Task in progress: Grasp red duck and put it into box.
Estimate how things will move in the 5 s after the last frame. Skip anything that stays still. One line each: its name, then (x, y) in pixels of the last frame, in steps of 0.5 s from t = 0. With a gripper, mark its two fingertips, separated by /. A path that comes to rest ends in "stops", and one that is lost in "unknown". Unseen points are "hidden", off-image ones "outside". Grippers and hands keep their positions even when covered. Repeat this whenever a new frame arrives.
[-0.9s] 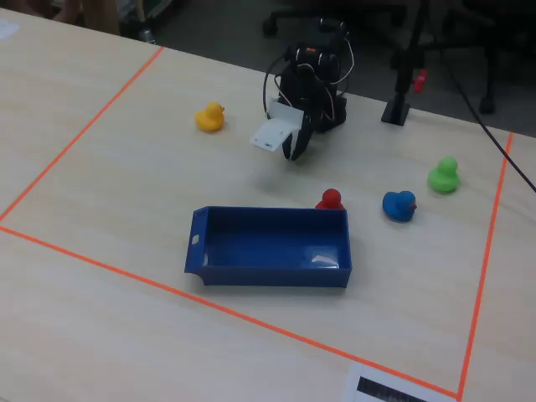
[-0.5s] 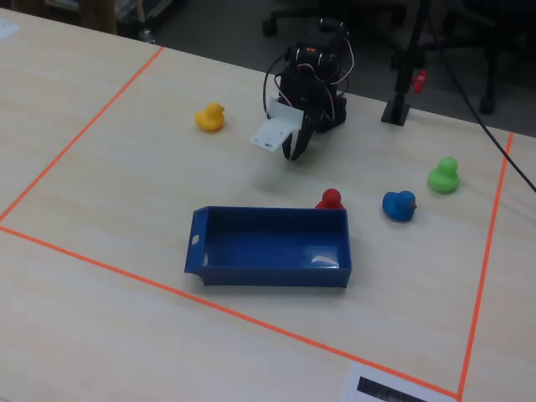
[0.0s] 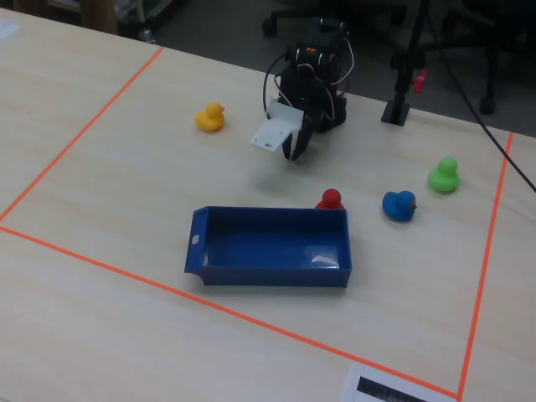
gripper: (290, 160)/(290, 160) (290, 160)/(290, 160) (290, 160)/(290, 160) (290, 160)/(290, 160) (290, 160)/(290, 160) (290, 160)/(290, 160) (291, 160)/(291, 160) (286, 156)/(299, 162) (310, 155)/(347, 166) (323, 185)/(361, 196) (318, 195)/(356, 206)

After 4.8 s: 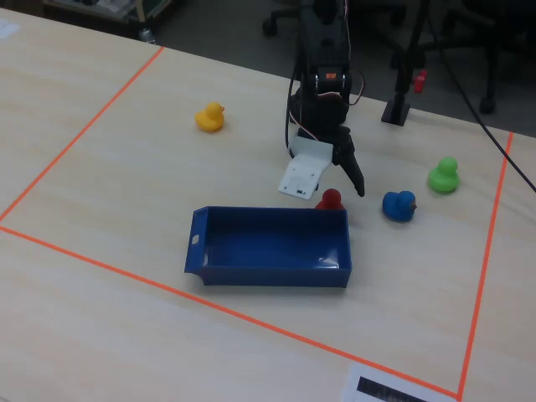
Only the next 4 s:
red duck: (331, 208) (330, 208) (330, 208) (318, 199) (297, 184) (293, 235) (291, 243) (290, 250) (290, 250)
gripper: (318, 192)/(356, 203) (315, 199)/(352, 211) (312, 204)/(338, 213) (306, 200)/(312, 202) (297, 186)/(303, 187) (283, 231)/(292, 236) (266, 168)/(266, 168) (287, 162)/(287, 162) (288, 159)/(288, 159)

